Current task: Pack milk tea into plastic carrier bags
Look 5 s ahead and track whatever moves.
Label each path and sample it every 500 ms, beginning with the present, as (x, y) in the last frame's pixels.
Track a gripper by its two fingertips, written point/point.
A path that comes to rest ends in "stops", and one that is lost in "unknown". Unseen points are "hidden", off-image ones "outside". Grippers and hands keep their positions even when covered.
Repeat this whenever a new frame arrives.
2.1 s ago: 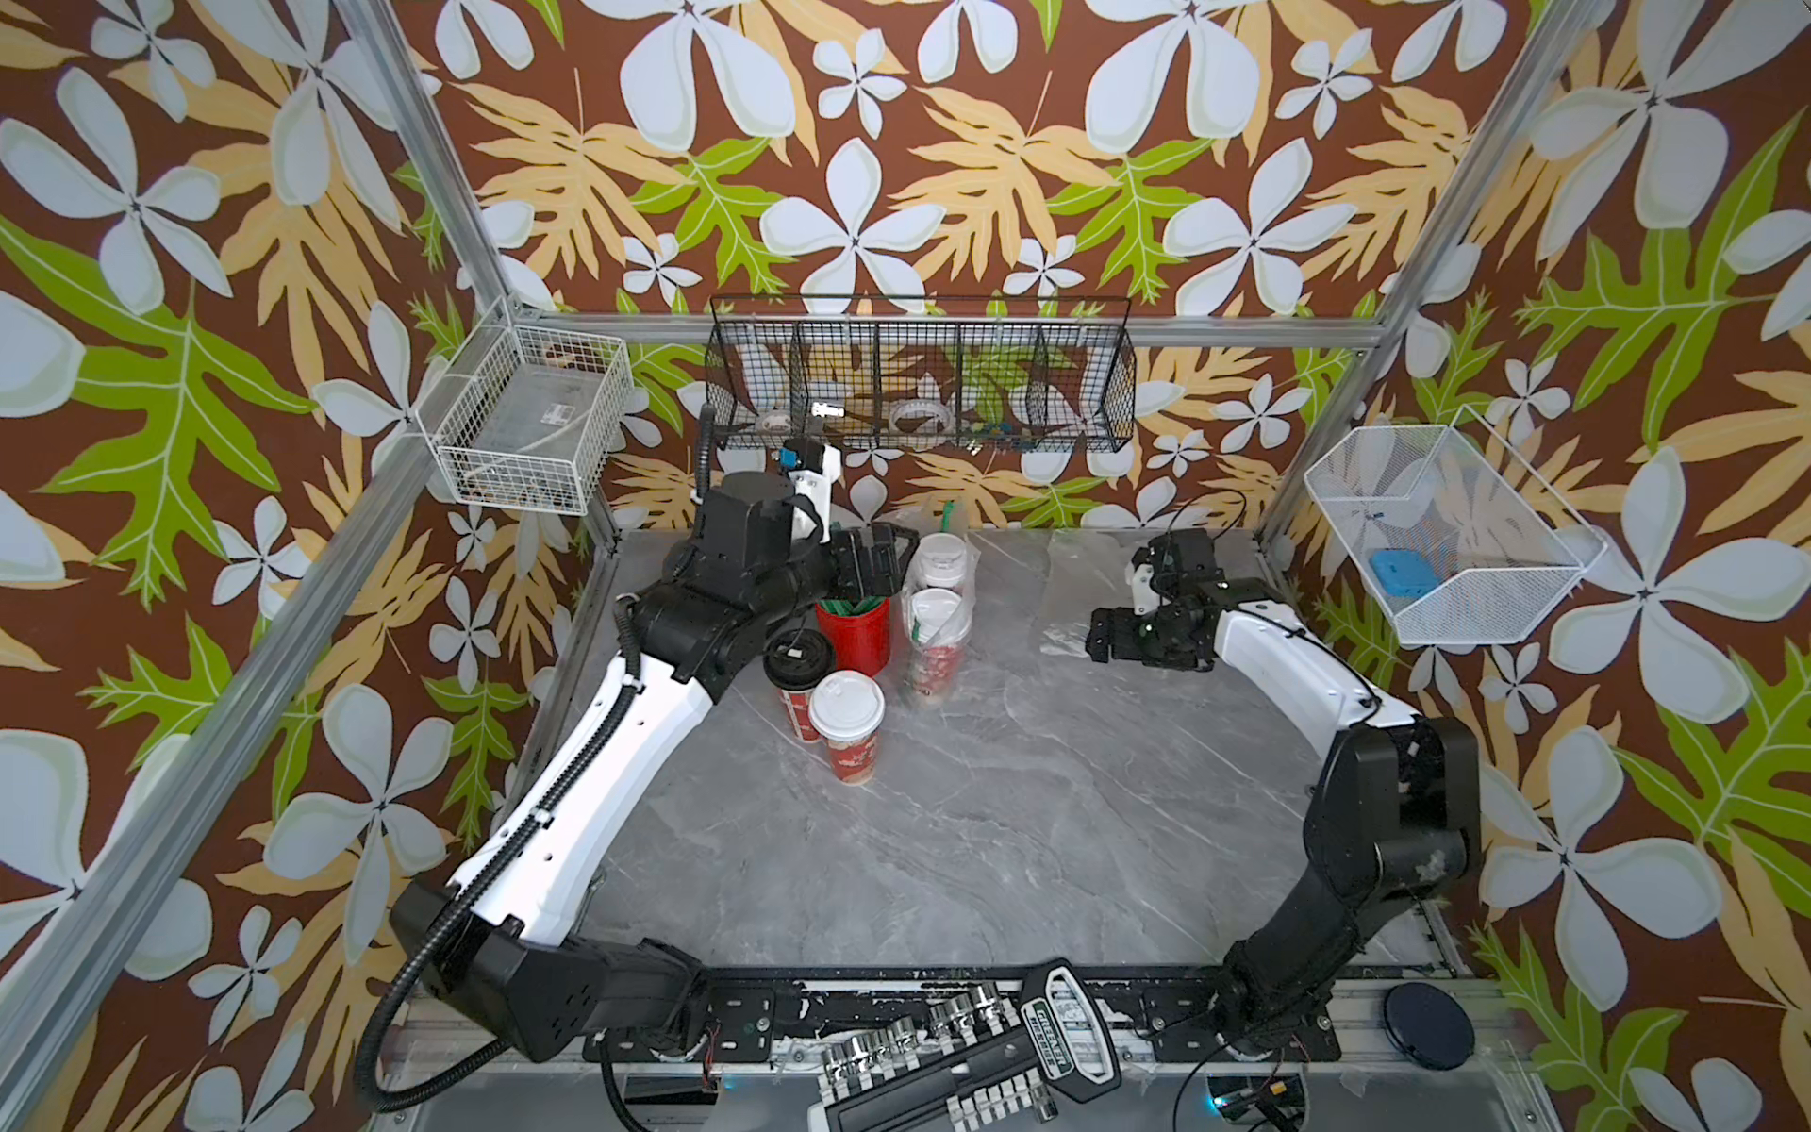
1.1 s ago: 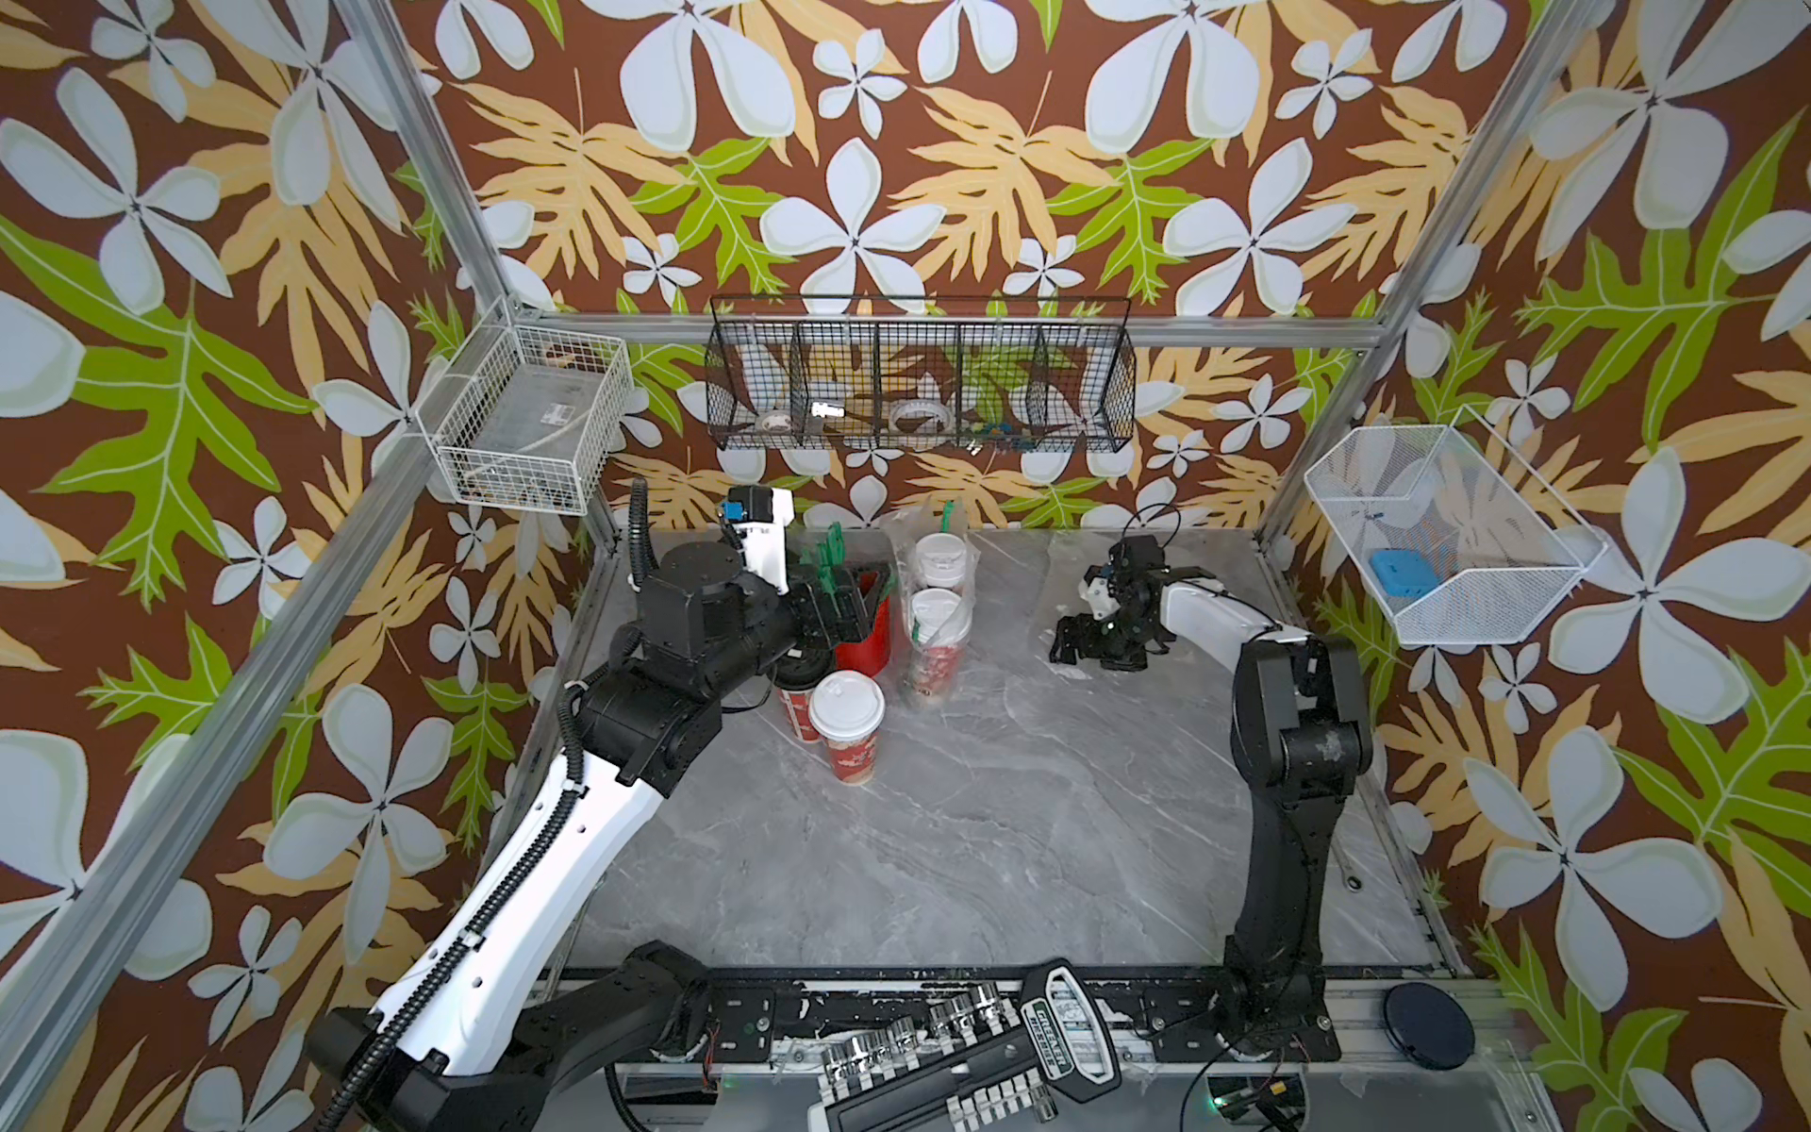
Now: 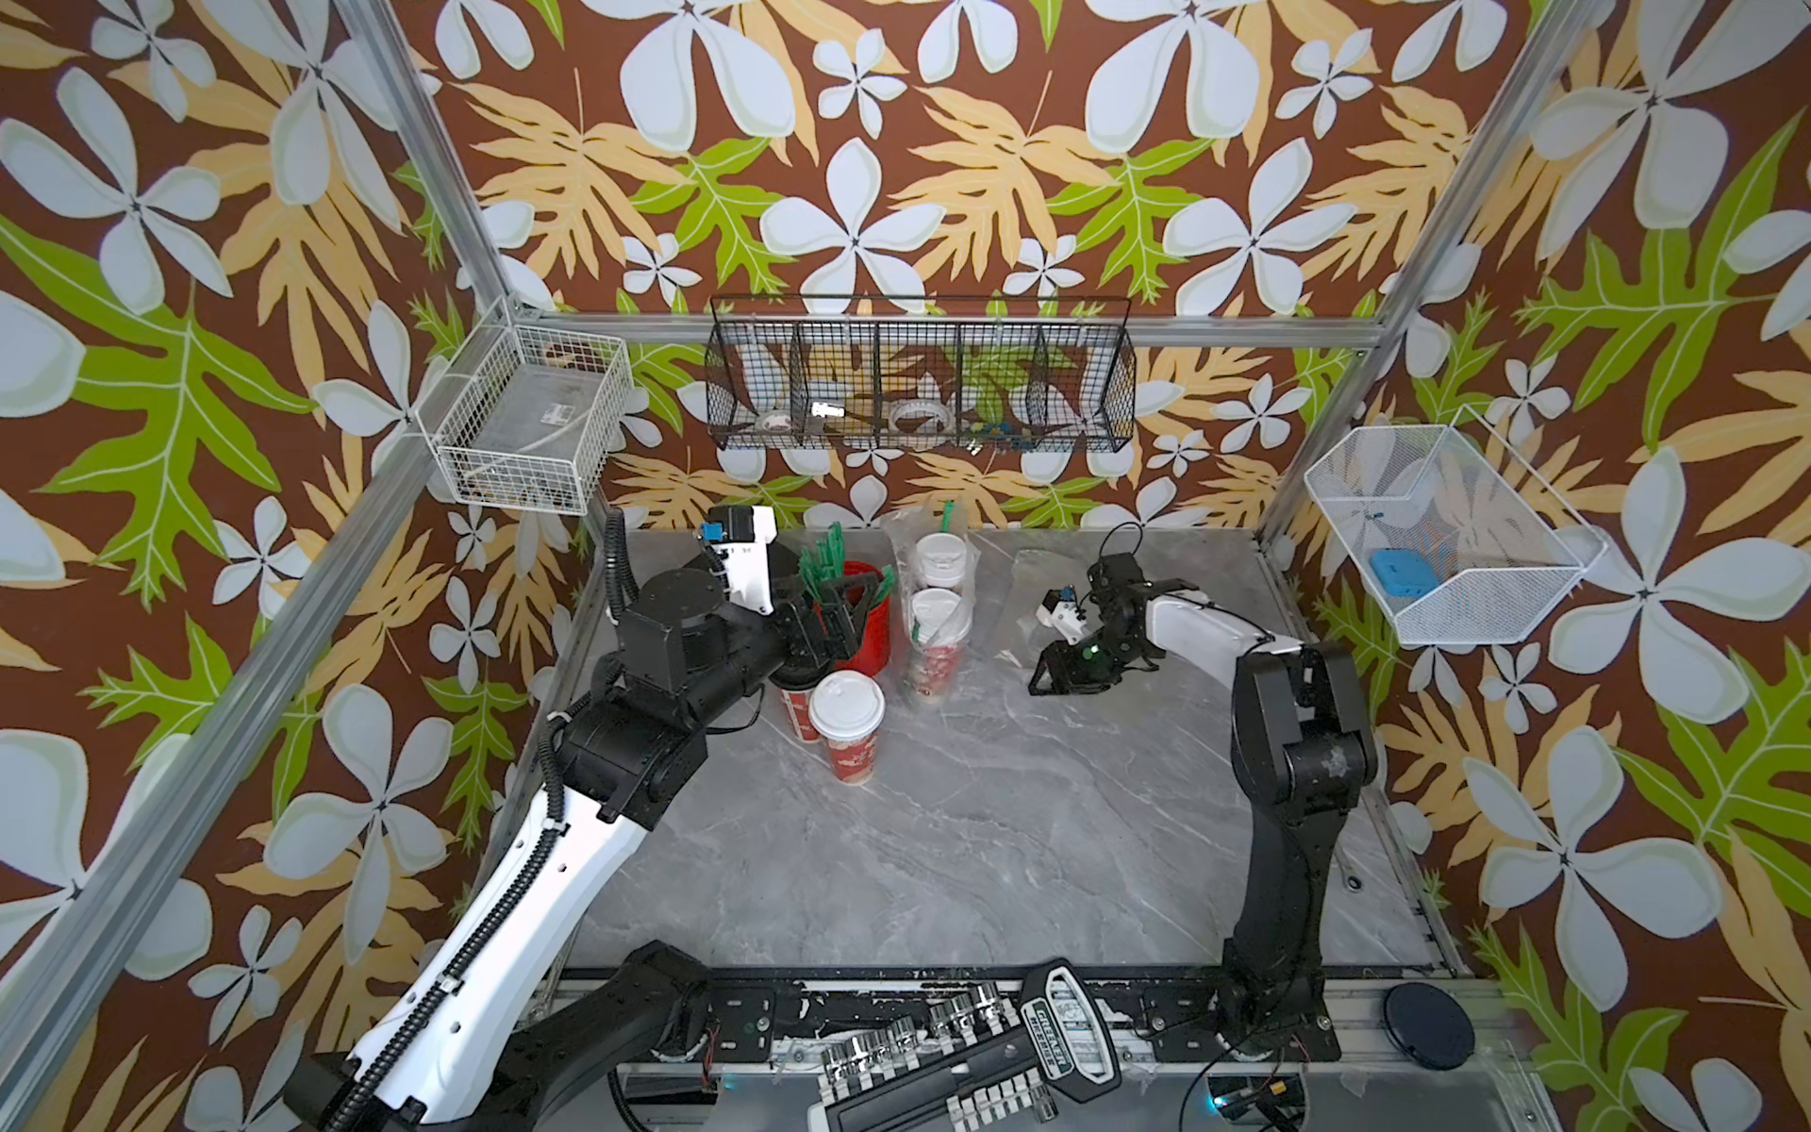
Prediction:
clear plastic carrier bag: (1081, 625) (1038, 688) (1031, 695) (1035, 688) (1039, 698) (1045, 714) (1048, 723) (1048, 738) (963, 771) (840, 797) (718, 787)
robot's left gripper: (806, 582)/(875, 581) (802, 614)/(866, 614) (829, 756)/(870, 760) (886, 818)/(933, 824) (939, 784)/(985, 789) (979, 772)/(1018, 775) (999, 764)/(1007, 764) (1007, 724)/(1010, 724) (935, 767)/(937, 768) (785, 780)/(788, 780) (671, 766)/(674, 765)
robot's right gripper: (1031, 692)/(1053, 691) (1034, 750)/(1041, 750) (1021, 750)/(1026, 751) (1019, 721)/(1024, 722) (1021, 726)/(1026, 727) (1022, 712)/(1027, 714) (1030, 713)/(1034, 715) (1037, 712)/(1072, 719) (1074, 693)/(1132, 698) (976, 654)/(1037, 643) (811, 633)/(871, 603)

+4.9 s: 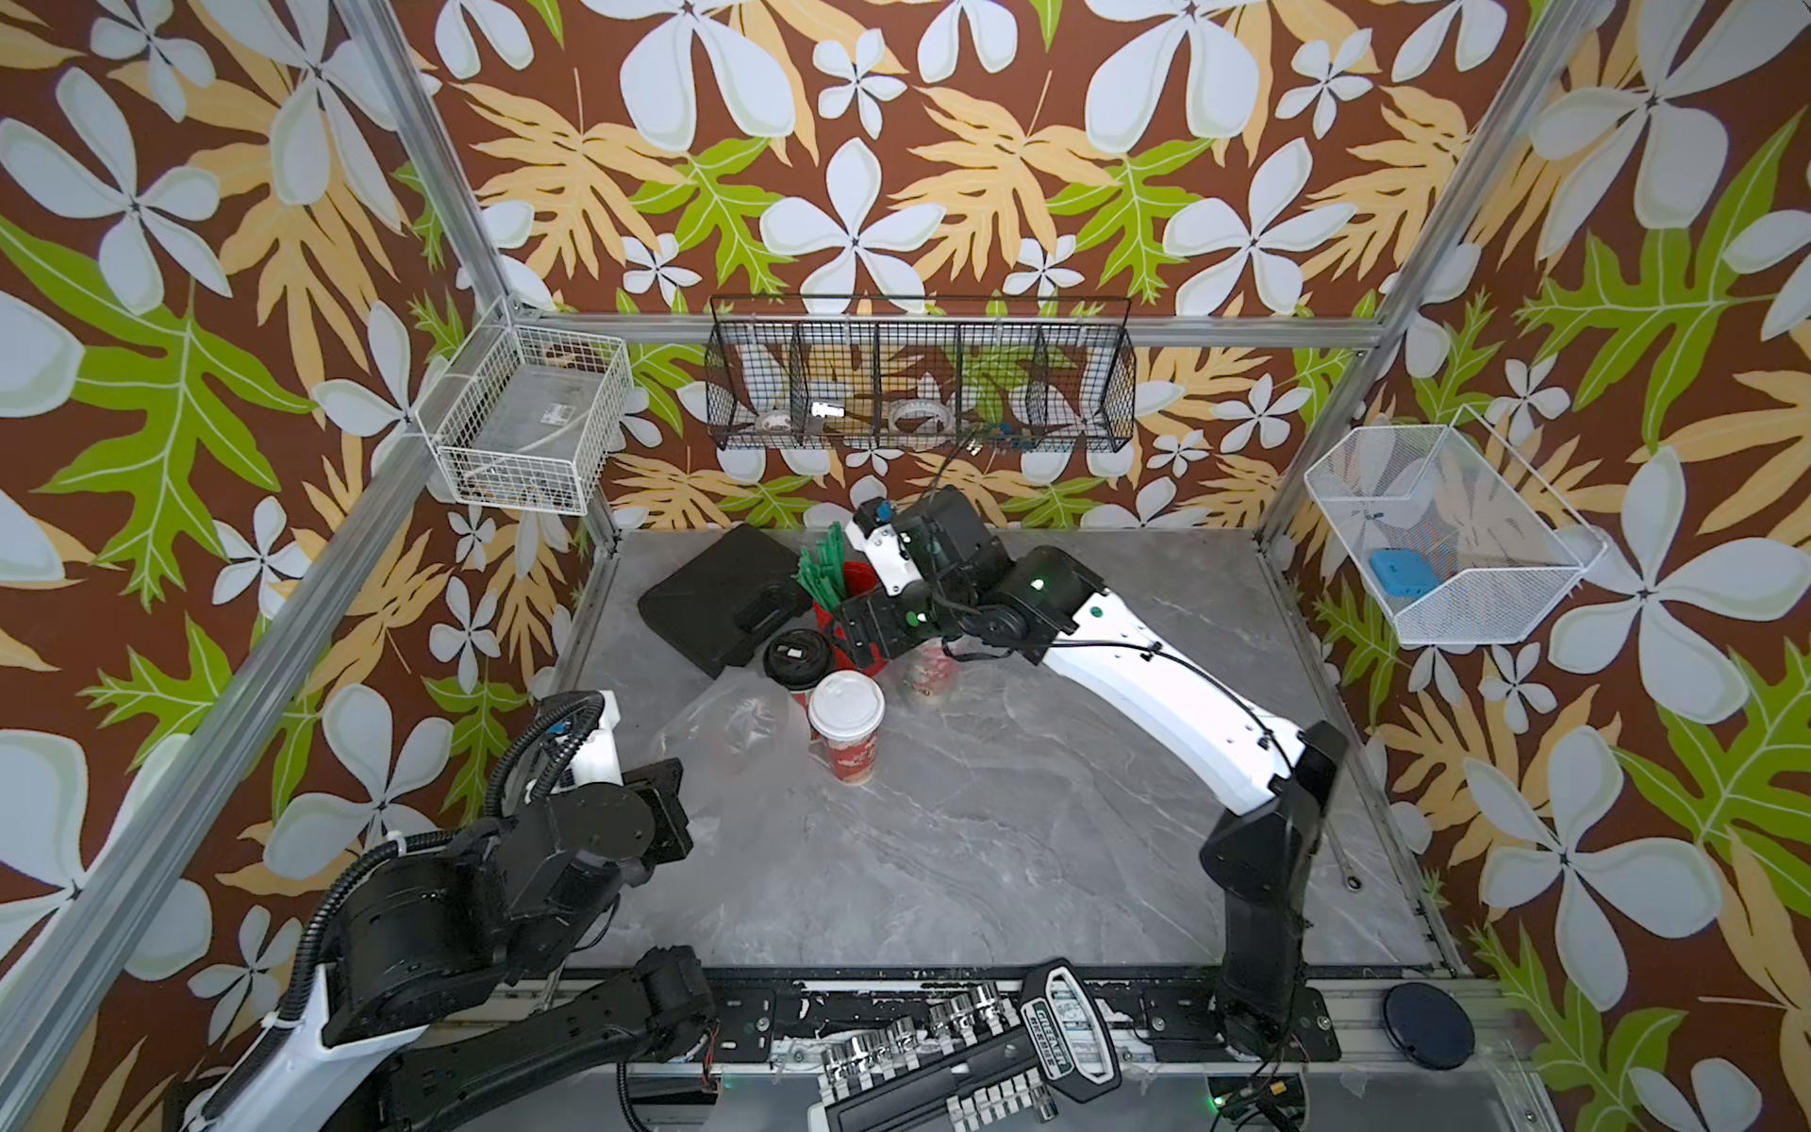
clear plastic carrier bag: (724, 790) (675, 774) (646, 763) (648, 761) (648, 761) (648, 758) (656, 750) (746, 743) (862, 753) (957, 771) (1019, 780)
red cup with black lid: (804, 685) (804, 685) (804, 685) (804, 685) (804, 685) (801, 679) (784, 634) (859, 595) (997, 600) (1093, 621) (1111, 640)
robot's left gripper: (683, 768)/(686, 768) (623, 765)/(625, 764) (623, 756)/(625, 755) (620, 755)/(623, 754) (620, 755)/(623, 754) (621, 753)/(624, 752) (636, 740)/(639, 739) (728, 714)/(731, 714) (870, 710)/(873, 710) (977, 723)/(980, 724) (1015, 741)/(1018, 742)
robot's right gripper: (828, 634)/(889, 605) (785, 667)/(843, 631) (777, 677)/(829, 640) (774, 673)/(818, 639) (776, 670)/(812, 643) (778, 659)/(812, 634) (770, 609)/(807, 585) (843, 569)/(885, 544) (1015, 594)/(1062, 576) (1137, 616)/(1183, 606) (1157, 618)/(1203, 608)

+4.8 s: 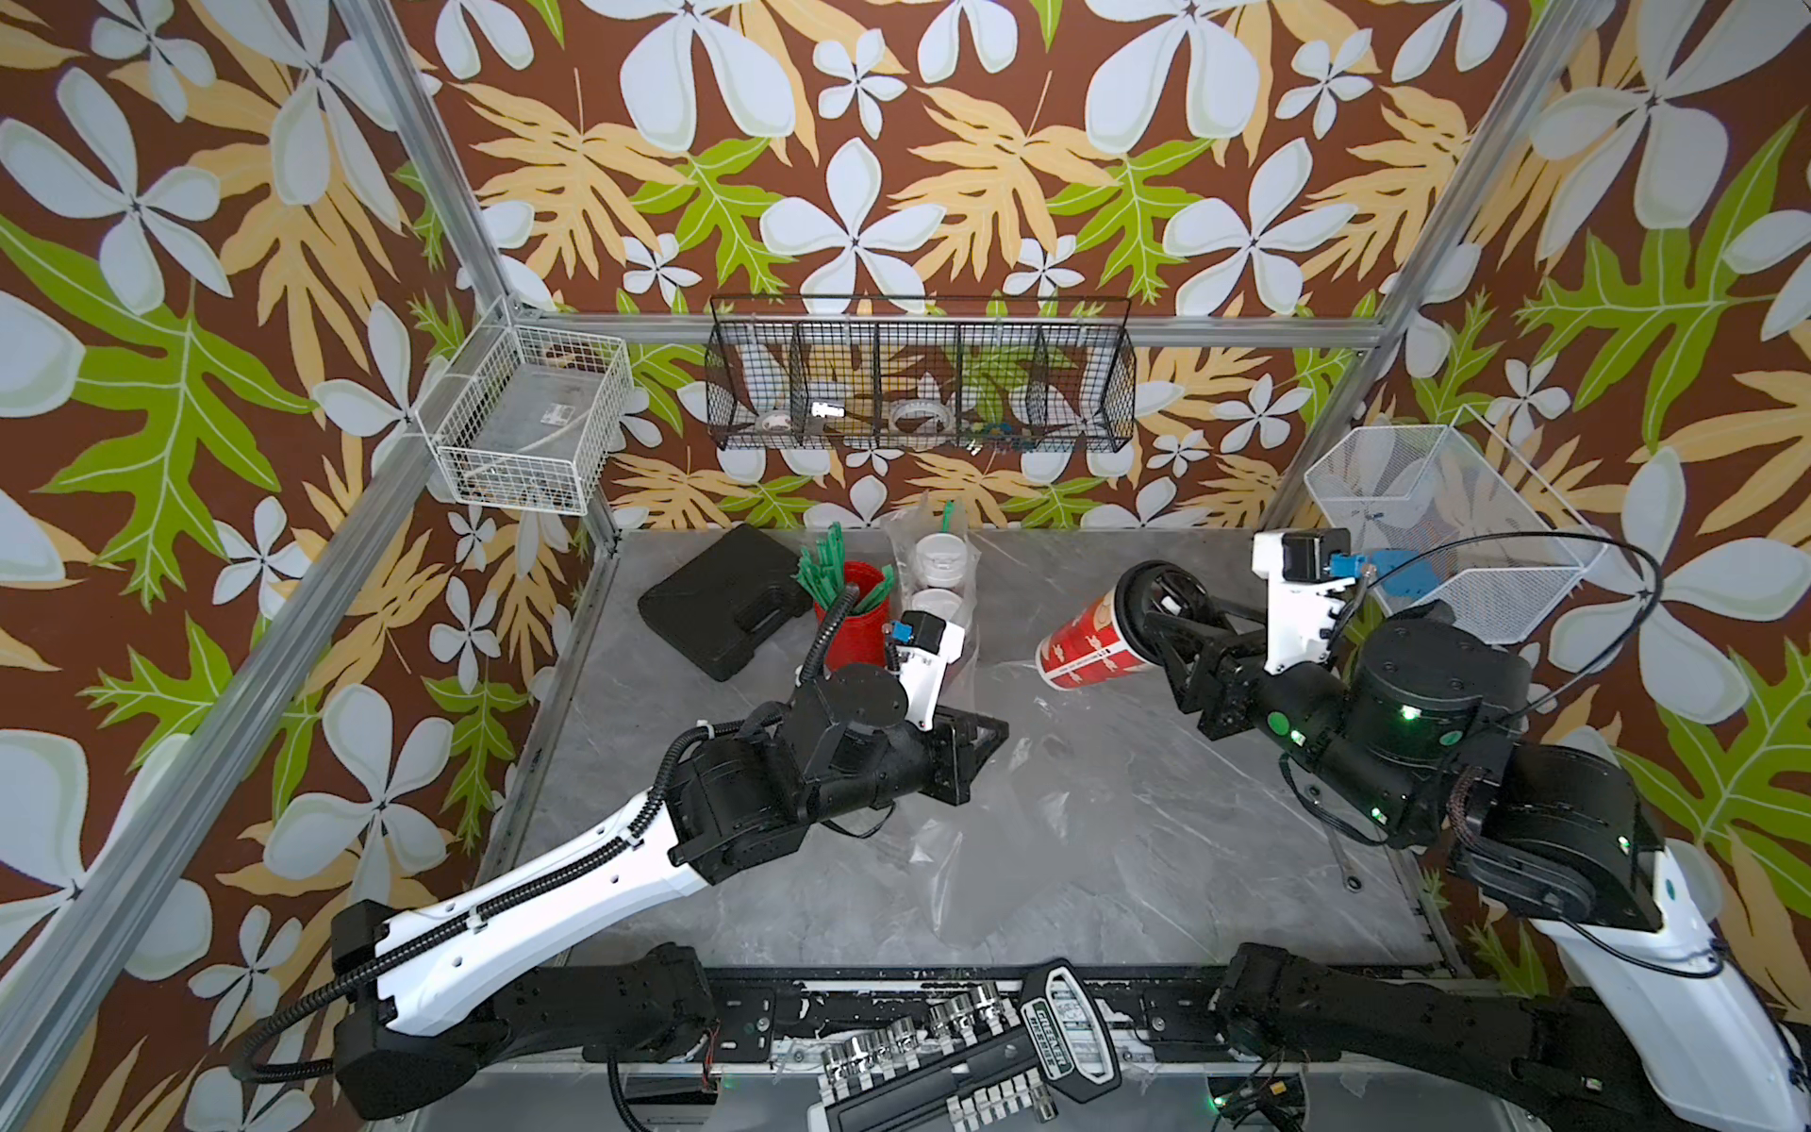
clear plastic carrier bag: (1005, 778) (1041, 782) (1054, 782) (1046, 779) (1026, 782) (999, 784) (973, 790) (954, 795) (966, 807) (971, 816) (971, 821)
red cup with black lid: (1115, 628) (1105, 657) (1104, 693) (1094, 734) (1058, 765) (1019, 784) (985, 801) (956, 818) (975, 848) (984, 860) (984, 860)
robot's left gripper: (1006, 733)/(1008, 733) (1033, 745)/(1036, 746) (1026, 736)/(1029, 737) (1016, 716)/(1018, 716) (1003, 713)/(1005, 713) (996, 711)/(998, 710) (987, 705)/(989, 704) (974, 698)/(975, 697) (957, 716)/(958, 715) (943, 747)/(945, 747) (926, 772)/(927, 771)
robot's right gripper: (1148, 619)/(1194, 609) (1146, 632)/(1189, 621) (1131, 678)/(1170, 667) (1127, 713)/(1165, 703) (1081, 738)/(1114, 729) (1043, 755)/(1075, 747) (1005, 770)/(1037, 763) (969, 796)/(1004, 784) (974, 829)/(1011, 806) (973, 867)/(1034, 823) (956, 752)/(1033, 709)

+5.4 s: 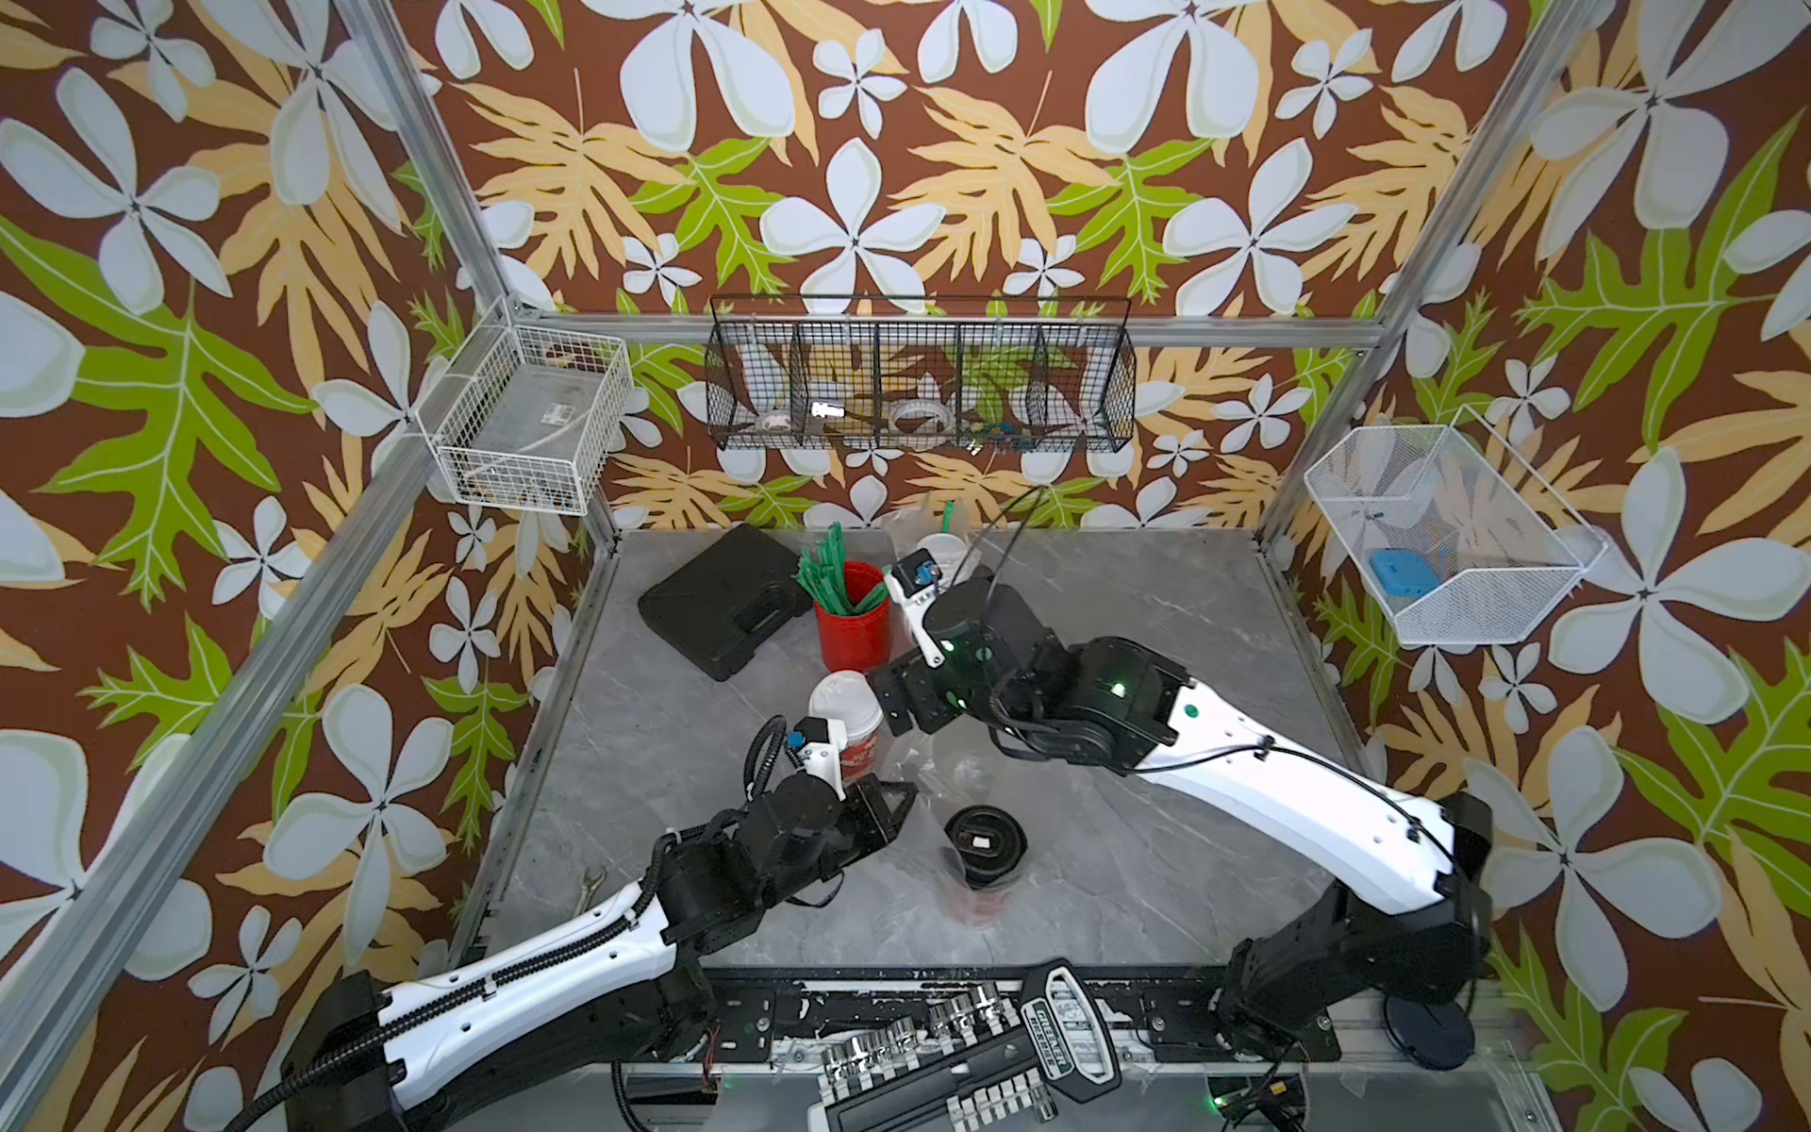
red cup with white lid: (849, 727) (849, 727) (849, 727) (849, 727) (851, 725) (852, 700) (874, 664) (952, 651) (1010, 675) (1014, 707) (988, 707)
robot's right gripper: (869, 676)/(942, 633) (801, 701)/(863, 652) (810, 712)/(868, 666) (814, 716)/(864, 677) (821, 714)/(864, 680) (823, 693)/(867, 661) (851, 648)/(897, 619) (950, 634)/(999, 607) (1033, 662)/(1080, 642) (1017, 699)/(1062, 681) (984, 685)/(1030, 667)

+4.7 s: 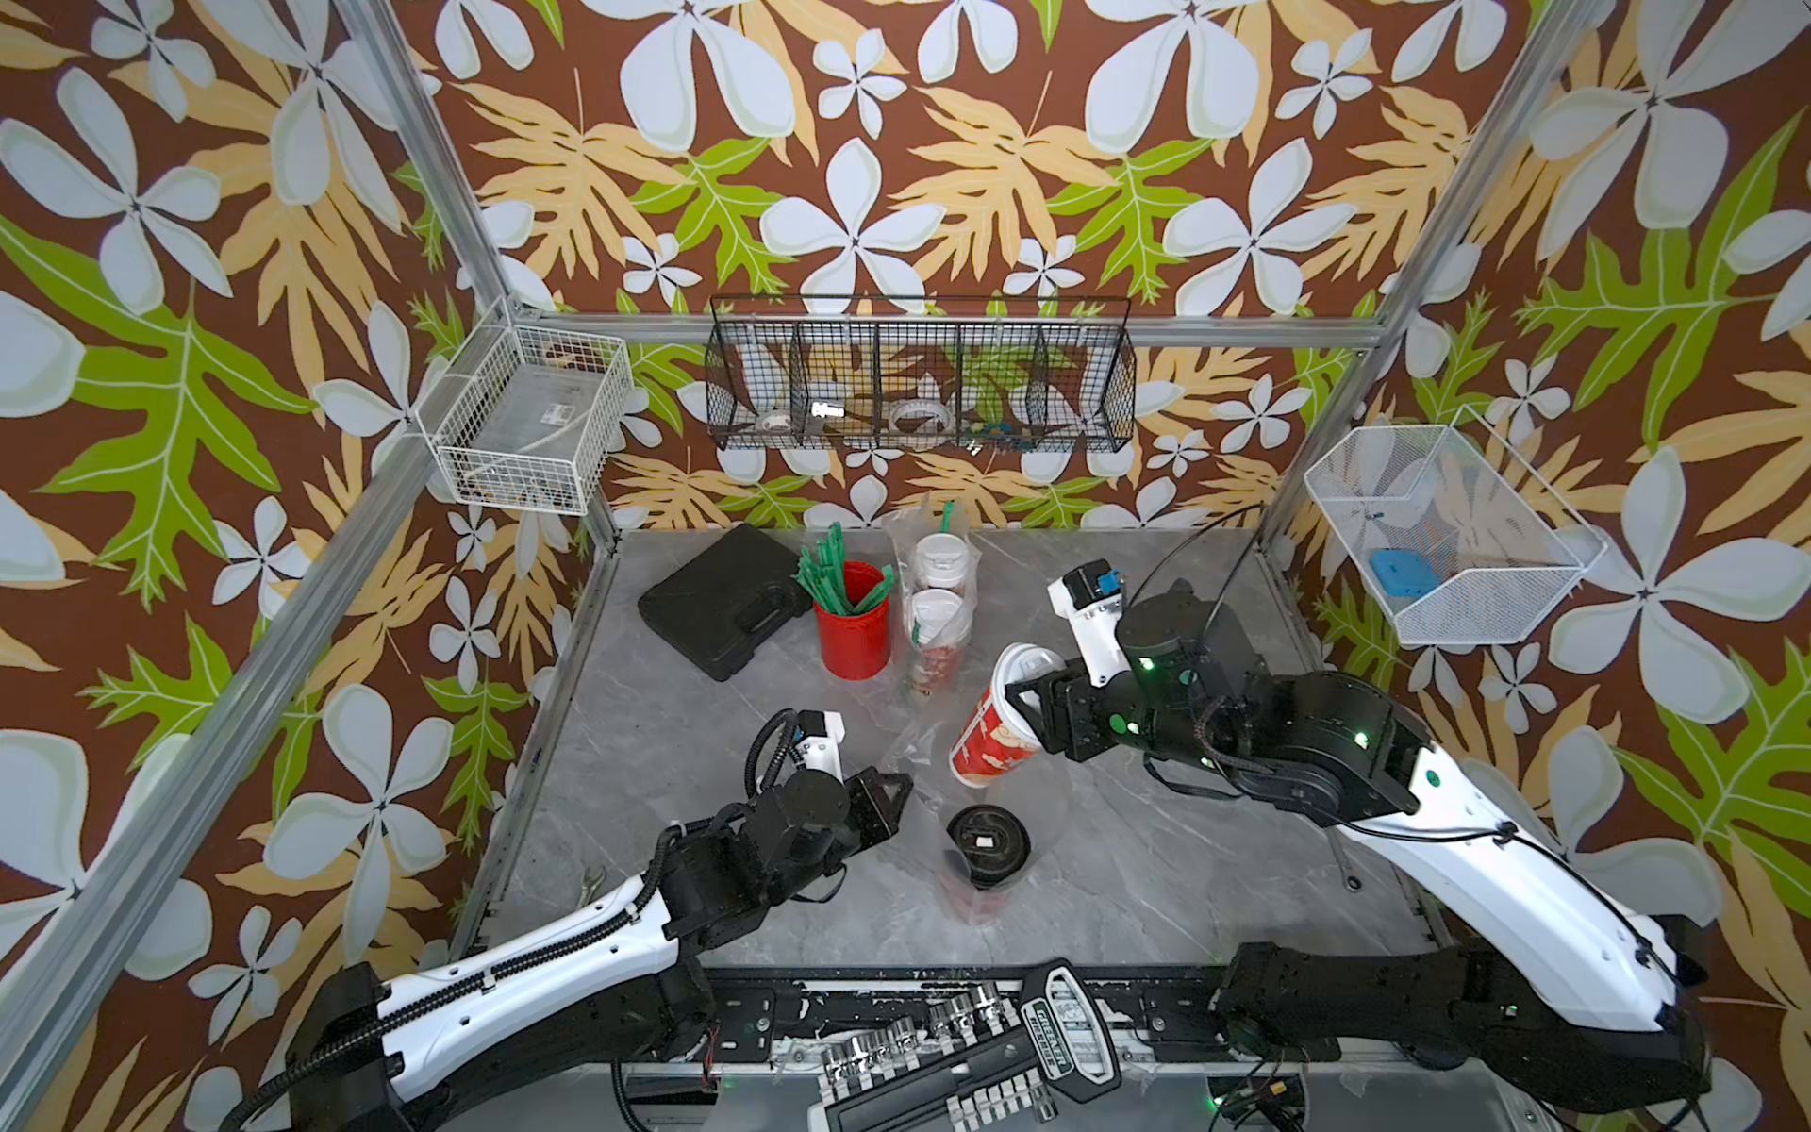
red cup with white lid: (1007, 716) (980, 710) (969, 737) (961, 753) stops
robot's right gripper: (1009, 693)/(1055, 675) (964, 691)/(1009, 671) (951, 728)/(993, 706) (940, 751)/(981, 729) (925, 751)/(978, 724) (927, 723)/(995, 690) (936, 738)/(1001, 707) (934, 743)/(977, 722) (945, 733)/(974, 719) (937, 736)/(988, 711) (960, 706)/(1029, 677)

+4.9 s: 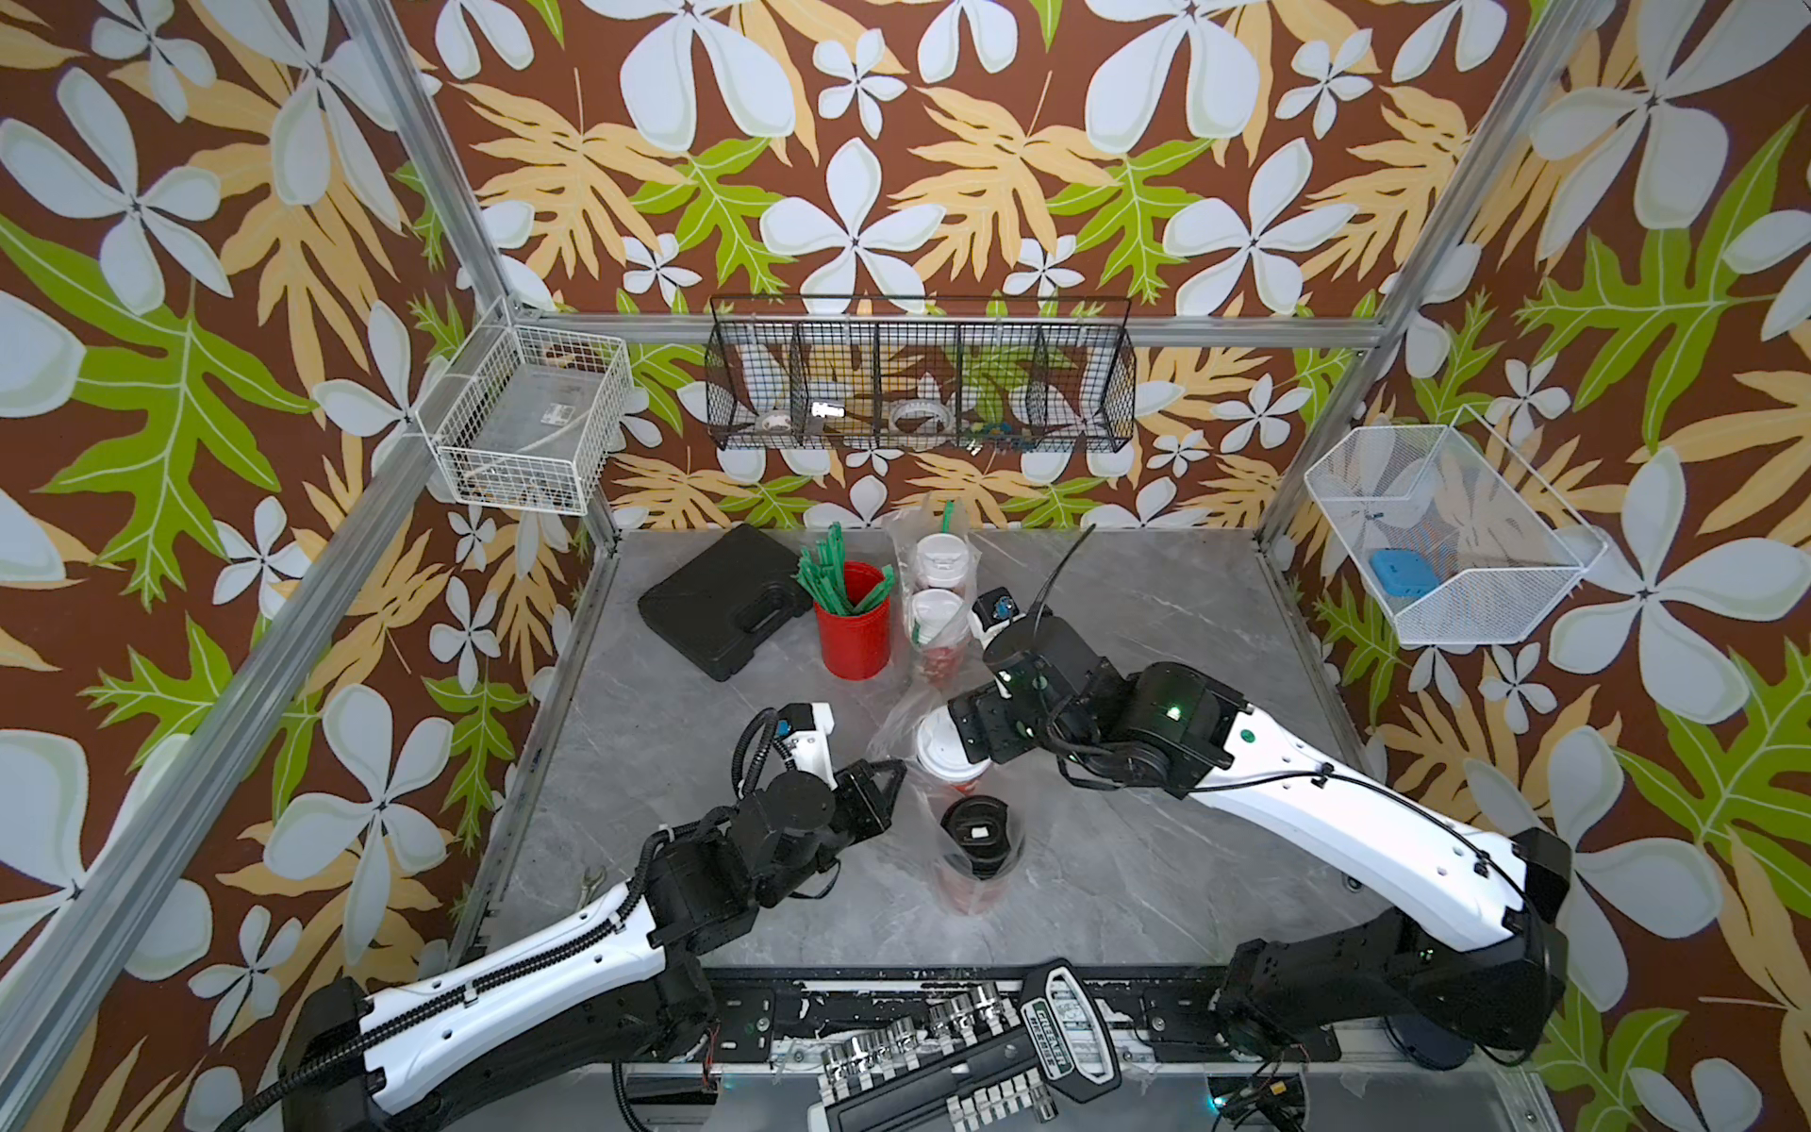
green straw: (835, 574) (835, 574) (835, 574) (835, 574) (835, 574) (835, 574) (835, 574) (835, 574) (838, 574) (862, 573) (914, 595)
robot's right gripper: (952, 710)/(1020, 680) (991, 740)/(1042, 723) (1012, 757)/(1015, 756) (1031, 721)/(1034, 721) (891, 605)/(921, 593) (817, 607)/(851, 588) (817, 603)/(850, 586) (823, 590)/(842, 581) (839, 572)/(841, 571) (866, 523)/(868, 522) (944, 510)/(947, 508)

